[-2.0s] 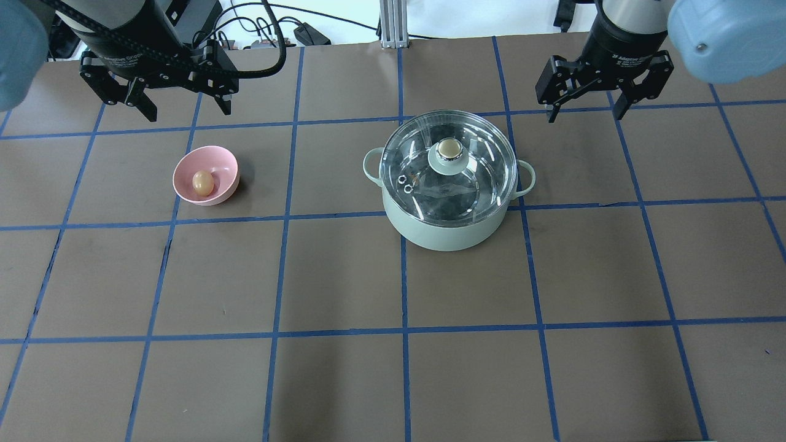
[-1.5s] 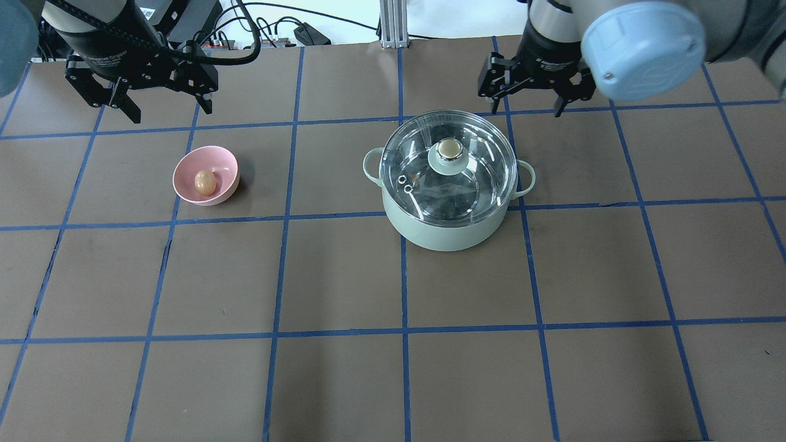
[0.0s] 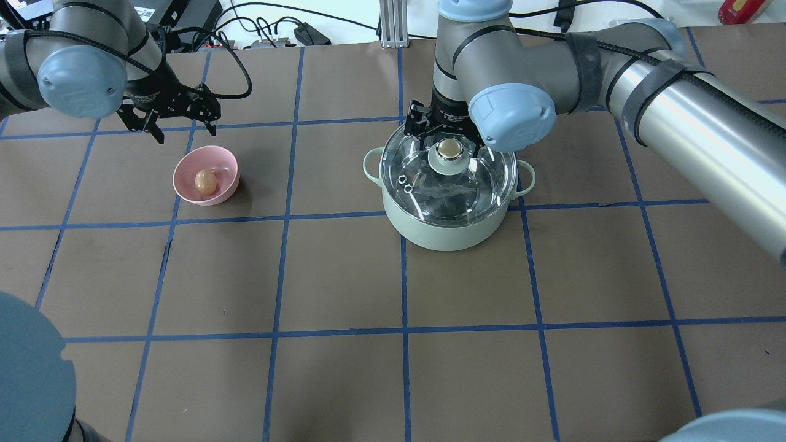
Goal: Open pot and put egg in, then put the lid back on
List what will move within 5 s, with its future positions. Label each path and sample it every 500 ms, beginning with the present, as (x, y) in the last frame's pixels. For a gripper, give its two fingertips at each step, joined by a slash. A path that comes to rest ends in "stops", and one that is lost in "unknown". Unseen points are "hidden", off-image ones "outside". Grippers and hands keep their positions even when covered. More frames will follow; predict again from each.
glass pot lid: (448, 167) (447, 167) (452, 162) (501, 134) (602, 112) (632, 114) (661, 117) (667, 120) stops
robot's left gripper: (165, 140)/(212, 133) (172, 141)/(217, 134) (185, 157)/(228, 151) (185, 162)/(227, 156) (186, 170)/(227, 164) (188, 178)/(229, 172) (190, 183)/(231, 177) (189, 186)/(230, 180) (190, 187)/(231, 181) (194, 190)/(231, 184) (198, 190)/(228, 185)
robot's right gripper: (425, 150)/(472, 157) (434, 155)/(461, 159) (440, 144)/(467, 148) (487, 118)/(516, 121) (586, 95)/(618, 97) (652, 97)/(685, 95) (655, 102)/(688, 99) (652, 107)/(684, 104) stops

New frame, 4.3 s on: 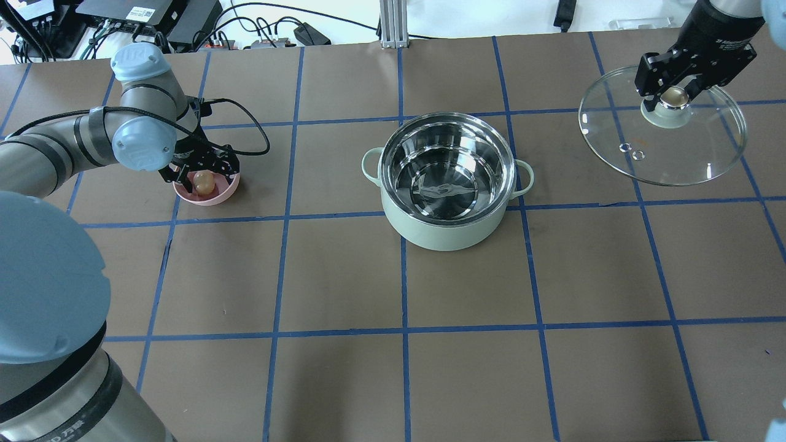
glass pot lid: (662, 124) (663, 124) (663, 124) (660, 126) (657, 128) (655, 129) (653, 129) (652, 129) (649, 131) stops
brown egg: (205, 182) (212, 183) (209, 182) (199, 170) (189, 158) (226, 142) (316, 121) (406, 137) (432, 160) (435, 170) (438, 176)
robot's left gripper: (192, 189)/(231, 183) (195, 190)/(231, 184) (201, 189)/(224, 185) (199, 183)/(219, 180) (182, 169)/(204, 166) (204, 150)/(230, 147) (310, 131)/(337, 126) (405, 147)/(431, 143) (420, 171)/(444, 168) (424, 176)/(448, 173) (429, 187)/(452, 184)
robot's right gripper: (648, 111)/(679, 108) (648, 111)/(679, 107) (649, 111)/(679, 107) (646, 112)/(676, 108) (643, 115)/(673, 111) (640, 118)/(670, 114) (639, 117)/(668, 114) (638, 117)/(668, 114) (637, 119)/(666, 116) stops

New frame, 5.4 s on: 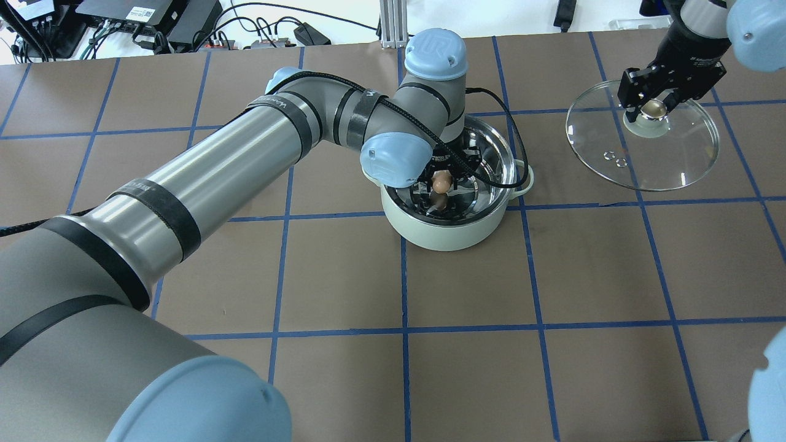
glass pot lid: (642, 134) (641, 134) (631, 130) (586, 129) (525, 140) (480, 156) (457, 161) (449, 165) stops
robot's left gripper: (430, 187)/(453, 185) (426, 184)/(460, 180) (415, 160)/(466, 154) (337, 118)/(392, 107) (221, 117)/(280, 108) (193, 126)/(255, 123) (187, 130)/(250, 132) stops
robot's right gripper: (630, 123)/(658, 120) (627, 124)/(655, 121) (627, 118)/(656, 115) (570, 113)/(599, 111) (504, 127)/(533, 127) (466, 142)/(494, 143) (444, 146)/(472, 149) (437, 151)/(464, 153) stops

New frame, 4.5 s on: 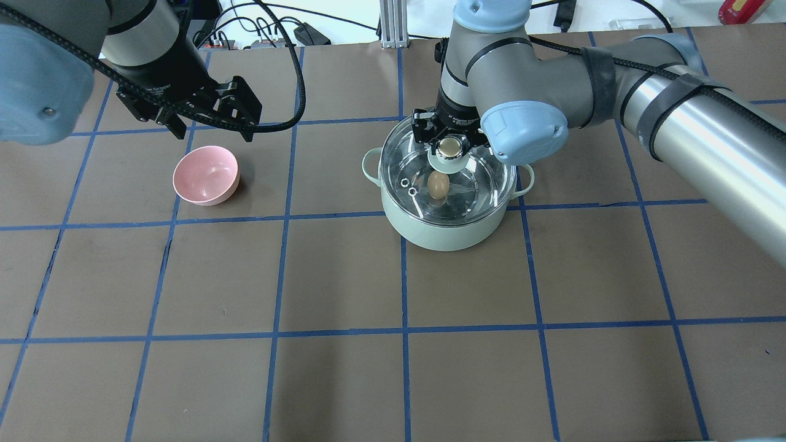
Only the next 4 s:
robot's right gripper: (435, 155)/(461, 157) (435, 155)/(461, 158) (435, 158)/(462, 160) (436, 160)/(463, 160) (436, 143)/(487, 143) (512, 108)/(570, 106) (591, 93)/(657, 90) (600, 101)/(667, 97) (568, 109)/(633, 103)

